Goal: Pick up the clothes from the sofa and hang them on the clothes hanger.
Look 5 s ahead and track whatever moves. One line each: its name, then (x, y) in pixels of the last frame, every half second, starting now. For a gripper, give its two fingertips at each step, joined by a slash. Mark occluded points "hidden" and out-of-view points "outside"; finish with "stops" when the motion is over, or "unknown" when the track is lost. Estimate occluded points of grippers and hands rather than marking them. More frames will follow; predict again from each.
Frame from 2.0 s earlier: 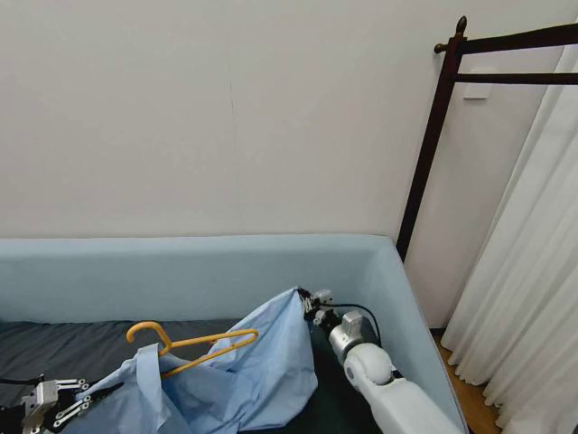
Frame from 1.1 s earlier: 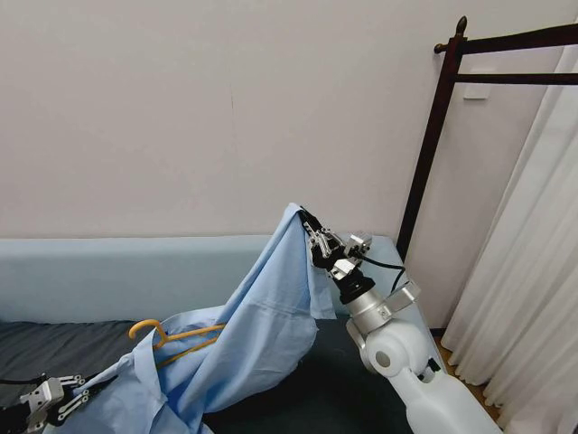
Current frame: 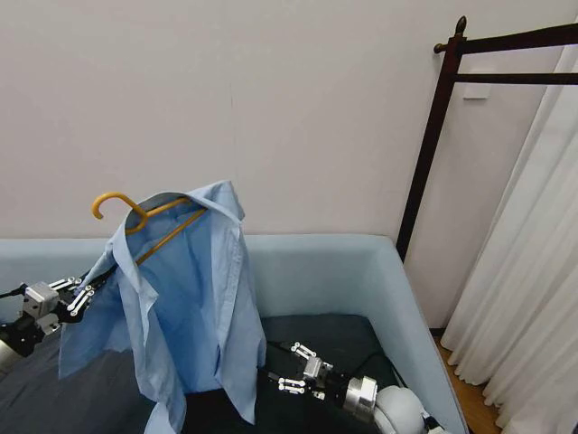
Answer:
light blue shirt: (172, 303) (183, 315) (187, 320) (191, 325) (192, 329) (191, 326) (186, 324) (163, 331) (173, 360) (177, 368) (177, 372)
orange plastic hanger: (149, 238) (166, 259) (172, 267) (177, 274) (180, 281) (182, 277) (178, 273) (158, 276) (180, 311) (183, 324) (183, 328)
robot's left gripper: (108, 268)/(110, 269) (124, 286)/(126, 287) (137, 302)/(139, 303) (137, 302)/(139, 304) (138, 309)/(139, 311) (141, 308)/(142, 309) (135, 292)/(136, 293) (96, 280)/(96, 282) (124, 316)/(124, 318) (132, 329)/(132, 331) (131, 330)/(131, 333)
robot's right gripper: (271, 344)/(261, 366) (285, 279)/(255, 301) (261, 275)/(237, 289) (253, 273)/(247, 277) (246, 264)/(246, 264) (229, 305)/(228, 305) (227, 324)/(218, 339) (304, 246)/(286, 288) (265, 295)/(252, 341) (244, 306)/(235, 336) (241, 326)/(240, 331)

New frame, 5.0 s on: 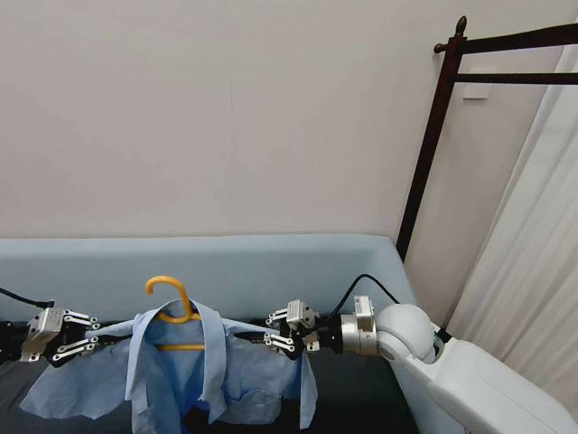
light blue shirt: (177, 372) (209, 334) (246, 297) (296, 280) (348, 265) (405, 245) (462, 226) (453, 221) (456, 221) (456, 227) (454, 222)
orange plastic hanger: (183, 328) (207, 274) (237, 218) (279, 187) (348, 165) (424, 140) (493, 119) (489, 114) (500, 119) stops
robot's left gripper: (131, 330)/(131, 333) (126, 297)/(127, 309) (82, 241)/(107, 267) (138, 267)/(169, 299) (139, 287)/(168, 317) (137, 289)/(167, 320) (133, 286)/(163, 317) (129, 287)/(159, 318) (129, 288)/(160, 318) (127, 287)/(158, 317) (65, 284)/(105, 274)
robot's right gripper: (241, 326)/(240, 331) (255, 308)/(254, 312) (292, 239)/(291, 242) (324, 202)/(321, 204) (380, 178)/(378, 179) (479, 160)/(476, 162) (526, 136)/(521, 137) (507, 120)/(503, 120) (524, 135)/(520, 135) (525, 136)/(517, 136) (481, 133)/(449, 139)

